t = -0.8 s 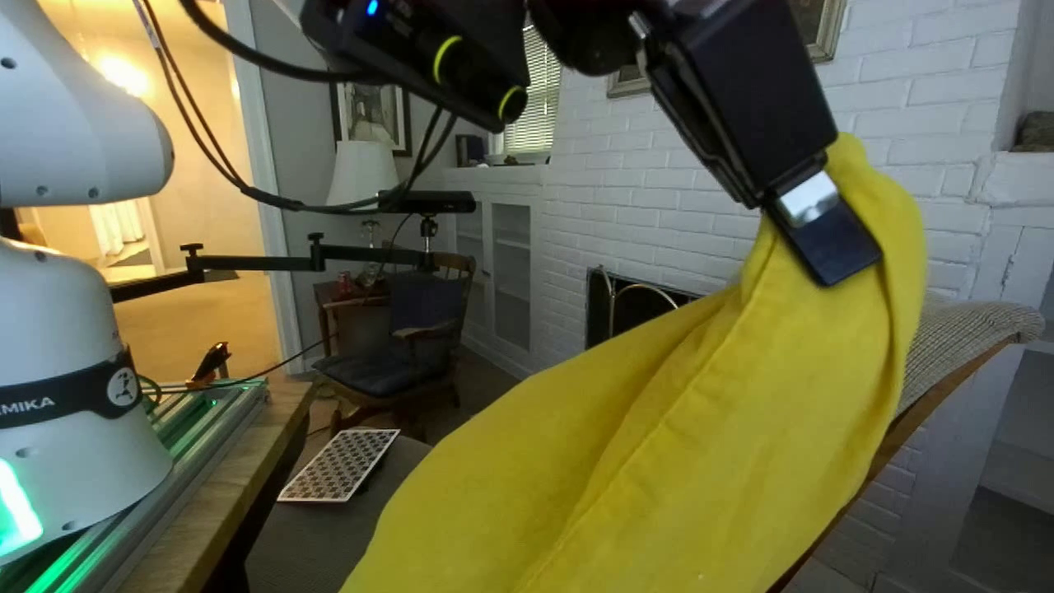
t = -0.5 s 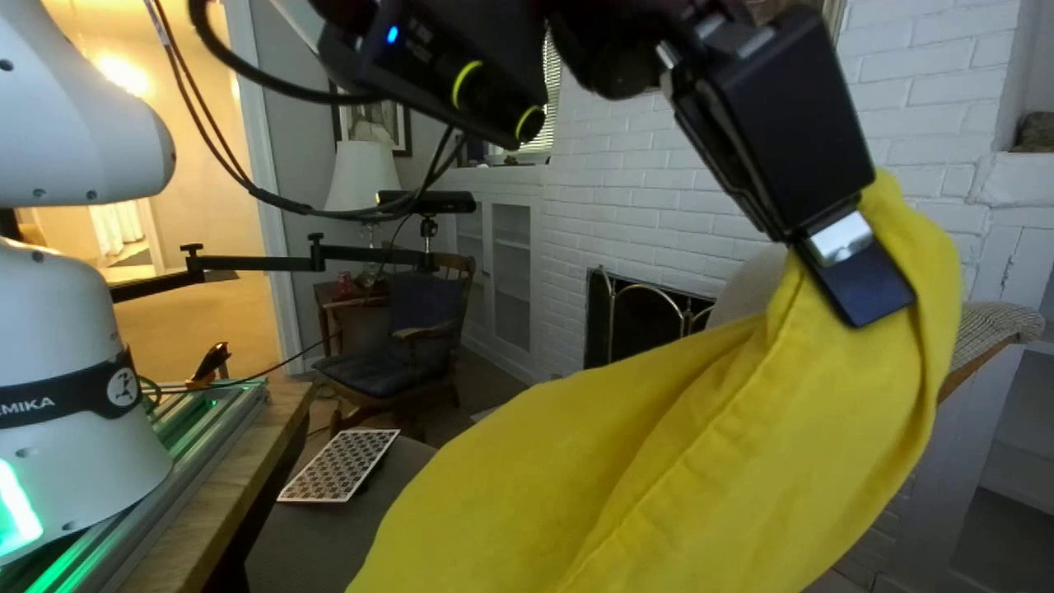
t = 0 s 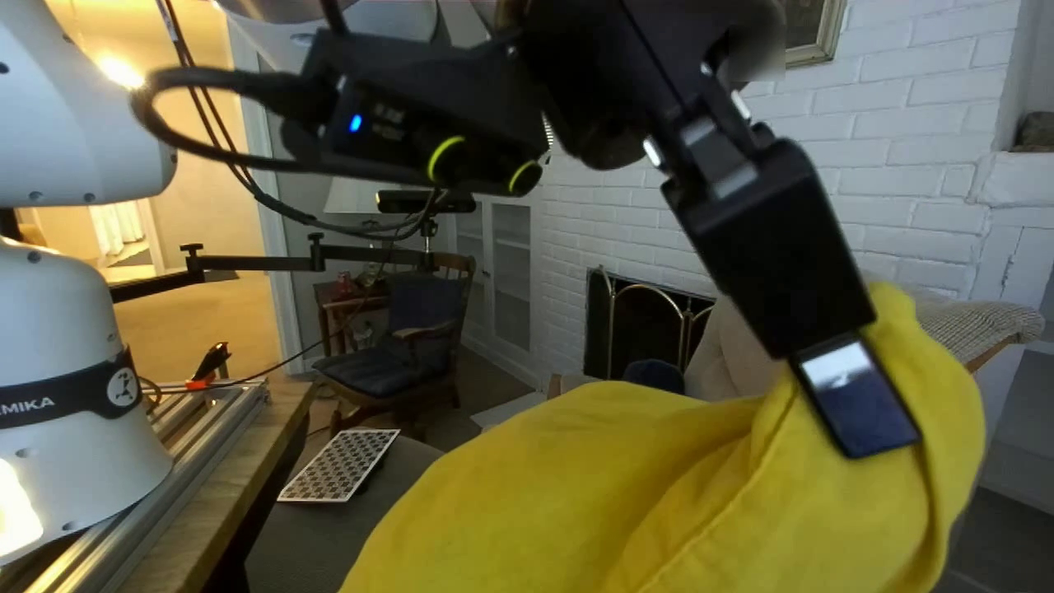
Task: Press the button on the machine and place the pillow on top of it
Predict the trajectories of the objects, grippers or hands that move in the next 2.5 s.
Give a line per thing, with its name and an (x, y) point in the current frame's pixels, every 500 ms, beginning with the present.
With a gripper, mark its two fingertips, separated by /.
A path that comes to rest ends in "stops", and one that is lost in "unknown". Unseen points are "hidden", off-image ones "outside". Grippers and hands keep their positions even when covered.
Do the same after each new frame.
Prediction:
yellow pillow: (702, 488) (661, 510) (637, 519) stops
gripper: (883, 437)/(877, 430) (944, 531)/(936, 518) outside/(982, 499) outside/(980, 403) (947, 289)/(895, 254) (718, 202)/(703, 183)

